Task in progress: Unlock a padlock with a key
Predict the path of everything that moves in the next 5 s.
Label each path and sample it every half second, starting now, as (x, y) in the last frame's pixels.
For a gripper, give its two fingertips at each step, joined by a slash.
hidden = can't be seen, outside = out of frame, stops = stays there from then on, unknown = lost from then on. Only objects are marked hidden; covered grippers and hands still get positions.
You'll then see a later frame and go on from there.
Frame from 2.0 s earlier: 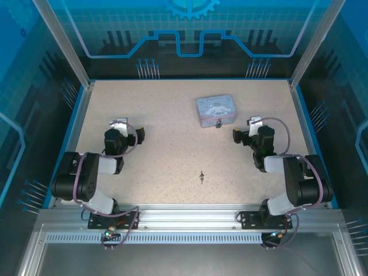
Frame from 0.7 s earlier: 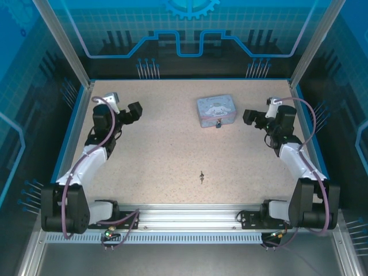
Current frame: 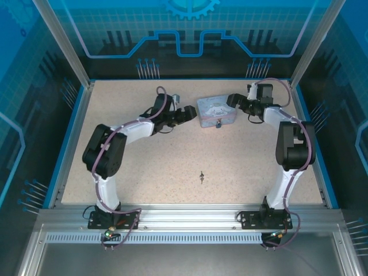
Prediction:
light blue tin box: (216, 111) (215, 112) (207, 116) (194, 123) (190, 125) stops
small padlock: (219, 124) (218, 124) (211, 129) (198, 137) stops
robot's left gripper: (181, 116)/(194, 112) (197, 115)/(210, 110) (191, 126)/(204, 121) (176, 135)/(191, 131) (167, 134)/(182, 128) (145, 126)/(161, 120) (135, 126)/(152, 119) stops
robot's right gripper: (229, 99)/(243, 106) (220, 102)/(233, 108) (210, 106)/(223, 110) (195, 114)/(209, 117) (195, 113)/(211, 115) (210, 120)/(227, 123) (206, 161)/(222, 165) (200, 172)/(211, 174) (196, 173)/(205, 175) (197, 174)/(204, 175) (200, 175)/(202, 175)

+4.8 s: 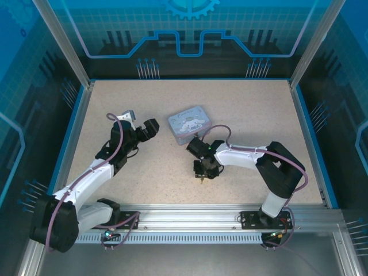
small keys on a ring: (202, 177) (201, 176) (199, 162) (195, 146) (189, 130) (188, 127) (190, 124) (191, 123) (189, 124) (189, 125) (201, 132)
robot's left gripper: (136, 127)/(153, 120) (136, 127)/(153, 121) (137, 128)/(154, 122) (156, 116)/(168, 117) (183, 115)/(188, 118) (189, 117)/(190, 117) (189, 116)/(189, 116) (189, 114)/(189, 114) (189, 115)/(189, 115) (188, 114)/(189, 115) (172, 112)/(184, 118)
robot's right gripper: (199, 175)/(203, 175) (197, 173)/(199, 173) (198, 170)/(199, 170) (197, 137)/(197, 137) (191, 127)/(191, 127) (191, 126)/(191, 126) (195, 123)/(198, 121) (192, 124)/(194, 120) (190, 125)/(190, 123) (191, 124)/(191, 124) (205, 125)/(205, 125)

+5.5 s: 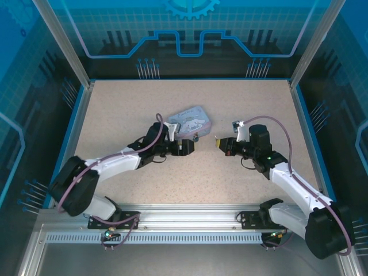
light blue tin box: (190, 125) (190, 123) (188, 120) (189, 119) (189, 119) stops
small padlock: (196, 138) (195, 137) hidden hidden hidden hidden hidden hidden hidden hidden (193, 130)
small keys on a ring: (216, 140) (219, 139) (220, 141) (211, 131) (203, 122) (194, 113) (198, 115) stops
robot's left gripper: (180, 143)/(193, 144) (181, 139)/(195, 138) (175, 132)/(190, 132) (182, 132)/(196, 132) (183, 133)/(196, 131) (182, 134)/(195, 131) (182, 134)/(195, 131) (184, 132)/(198, 129) (187, 130)/(200, 128) (192, 130)/(200, 129) (192, 130)/(198, 129)
robot's right gripper: (218, 140)/(218, 140) (222, 139)/(222, 139) (222, 141)/(222, 141) (219, 140)/(220, 140) (205, 117)/(205, 117) (195, 111)/(196, 111) (200, 114)/(201, 114) stops

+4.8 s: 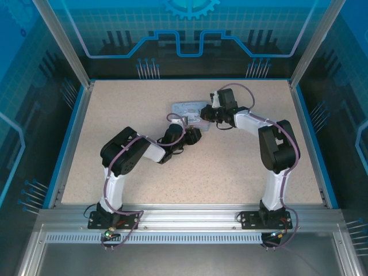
small padlock: (192, 130) (193, 129) (194, 129) (196, 129) (198, 126) stops
small keys on a ring: (200, 116) (200, 116) (200, 116) (211, 112) (215, 132) (211, 142) (208, 133) (205, 133) stops
robot's left gripper: (192, 130)/(199, 129) (193, 130)/(197, 129) (194, 130)/(196, 129) (194, 129)/(195, 128) (196, 124)/(197, 124) (198, 123)/(199, 122) stops
robot's right gripper: (201, 114)/(201, 114) (201, 114)/(201, 114) (201, 114)/(201, 114) (212, 109)/(213, 109) (217, 134)/(217, 134) (213, 141)/(213, 141) (210, 133)/(210, 133) (207, 134)/(207, 134) (207, 132)/(207, 132) stops

